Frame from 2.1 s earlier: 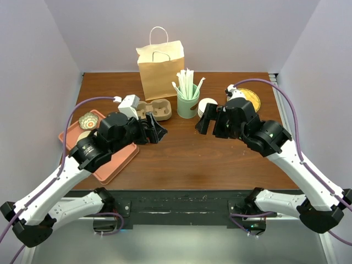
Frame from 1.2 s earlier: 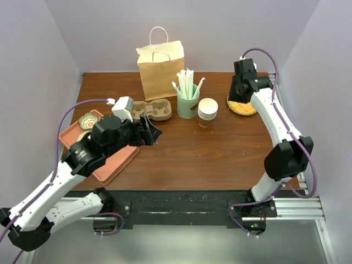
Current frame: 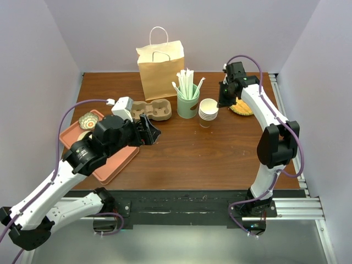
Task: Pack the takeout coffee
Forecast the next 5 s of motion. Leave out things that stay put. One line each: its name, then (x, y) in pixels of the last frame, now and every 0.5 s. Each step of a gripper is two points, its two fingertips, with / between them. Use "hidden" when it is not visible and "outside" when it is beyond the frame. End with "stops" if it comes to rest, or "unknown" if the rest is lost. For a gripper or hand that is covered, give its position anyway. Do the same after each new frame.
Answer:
stack of brown paper cups: (207, 114) (208, 114) (209, 115) (209, 114) (210, 115) (212, 118) (212, 118) (212, 116) (212, 115) (215, 115) (212, 119)
robot's left gripper: (141, 131)/(159, 131) (141, 131)/(159, 131) (140, 131)/(158, 131) (142, 131)/(160, 131) (143, 131)/(161, 131) (144, 131)/(161, 132) (146, 132)/(163, 132) (146, 132)/(164, 132) (146, 132)/(164, 132) (146, 133)/(163, 133) (158, 135)/(173, 135)
robot's right gripper: (218, 106)/(219, 106) (219, 103)/(219, 103) (219, 107)/(219, 107) (218, 107)/(218, 107) (220, 107)/(220, 107) (224, 103)/(228, 104) (219, 109)/(223, 109) (221, 107)/(224, 107) (223, 106)/(223, 106) (222, 105)/(222, 105) (222, 112)/(222, 112)

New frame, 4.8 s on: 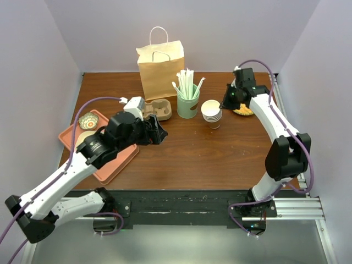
stack of brown paper cups: (213, 116) (211, 122) (208, 131) (206, 134) (206, 134) (207, 134) (209, 132) (209, 134) (205, 130) (200, 124) (204, 124)
brown paper cup: (212, 112) (210, 119) (204, 129) (202, 131) (202, 131) (203, 132) (204, 131) (204, 132) (201, 127) (195, 119) (198, 117)
robot's left gripper: (149, 132)/(166, 133) (165, 134)/(178, 134) (174, 128)/(186, 126) (178, 121)/(189, 123) (188, 125)/(195, 128) (194, 125)/(194, 125) (192, 124)/(195, 126) (194, 127)/(197, 128) (195, 122)/(195, 122) (195, 118)/(195, 118) (193, 118)/(193, 118)
robot's right gripper: (221, 107)/(221, 107) (218, 113)/(218, 113) (216, 119)/(216, 119) (215, 126)/(223, 129) (215, 138)/(223, 141) (216, 138)/(223, 140) (215, 137)/(222, 140) (217, 137)/(224, 139) (214, 129)/(221, 131) (202, 113)/(209, 117) (200, 113)/(206, 116)

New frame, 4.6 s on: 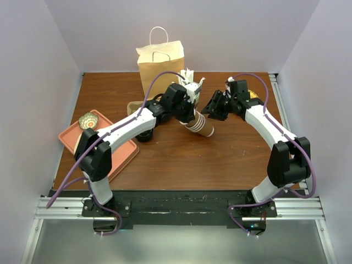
stack of brown paper cups: (200, 125) (205, 124) (211, 124) (218, 125) (222, 124) stops
brown paper cup: (194, 119) (199, 117) (205, 115) (214, 112) (211, 105) (196, 107) (181, 119) (177, 132) (178, 153) (179, 157) (179, 157)
robot's left gripper: (193, 118)/(193, 118) (194, 117)/(194, 117) (206, 116)/(206, 116) (217, 112)/(217, 112) (209, 107)/(209, 107) (199, 99)/(199, 99) (178, 122)/(178, 122) (180, 133)/(180, 133) (184, 151)/(184, 151) (183, 148)/(193, 155) (151, 126)/(169, 130)
robot's right gripper: (201, 112)/(208, 116) (201, 114)/(207, 117) (217, 115)/(225, 118) (226, 120)/(234, 123) (228, 119)/(236, 122) (226, 116)/(234, 119) (225, 110)/(233, 112) (227, 103)/(236, 105) (234, 110)/(244, 113) (233, 116)/(243, 119) (226, 119)/(235, 122)

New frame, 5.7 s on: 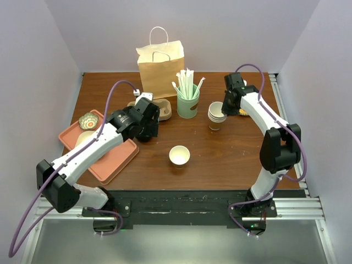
stack of brown paper cups: (217, 117) (214, 110) (212, 107) stops
black plastic cup lid: (144, 130) (144, 130) (144, 130) (144, 130) (144, 130) (146, 126) (159, 115) (186, 116) (196, 116) (197, 108) (197, 105)
robot's left gripper: (133, 129)/(151, 131) (139, 129)/(155, 132) (146, 131)/(155, 134) (149, 128)/(155, 130) (151, 127)/(153, 128) (152, 127)/(153, 127) (168, 115)/(169, 116) (194, 122)/(194, 122) (195, 115)/(194, 115) (194, 104)/(194, 104) (194, 103)/(194, 103)
robot's right gripper: (226, 114)/(228, 115) (219, 101)/(223, 102) (222, 89)/(231, 92) (228, 93)/(238, 95) (228, 94)/(238, 95) (228, 94)/(238, 95) (215, 96)/(225, 96) (208, 112)/(213, 112) (211, 108)/(213, 110) (207, 110)/(208, 111) (202, 108)/(203, 109)

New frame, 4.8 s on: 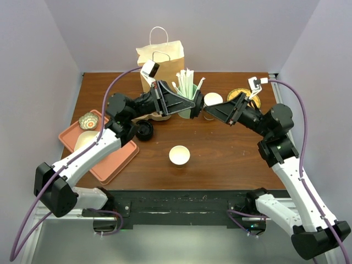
black plastic cup lid: (197, 104) (197, 106) (196, 108) (195, 109) (203, 104) (188, 146) (182, 154) (179, 154) stops
robot's left gripper: (194, 103)/(194, 103) (195, 104)/(195, 104) (194, 107)/(194, 107) (192, 108)/(190, 108) (166, 108)/(173, 103) (136, 133)/(151, 128) (132, 143)/(147, 138) (133, 143)/(148, 139) stops
robot's right gripper: (204, 108)/(206, 109) (200, 108)/(201, 108) (201, 107)/(201, 107) (200, 109)/(200, 109) (211, 105)/(211, 105) (197, 145)/(197, 145) (190, 150)/(190, 150) (187, 150)/(187, 150) stops

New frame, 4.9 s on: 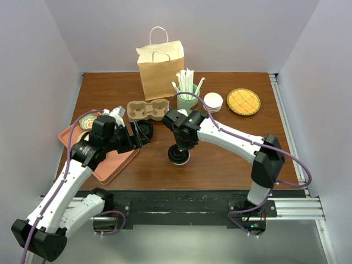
robot's left gripper: (135, 145)/(149, 141) (135, 145)/(149, 141) (138, 147)/(150, 143) (147, 151)/(155, 149) (162, 156)/(169, 155) (164, 154)/(171, 152) (166, 154)/(172, 153) (165, 156)/(171, 155) (162, 159)/(169, 157) (159, 158)/(168, 155) (163, 152)/(174, 150)
robot's right gripper: (185, 149)/(185, 149) (187, 150)/(187, 150) (183, 149)/(189, 147) (187, 145)/(199, 143) (183, 151)/(193, 148) (184, 152)/(192, 150) (186, 152)/(190, 152) (185, 152)/(188, 152) (183, 151)/(186, 150) (183, 150)/(189, 148) (182, 147)/(188, 145)

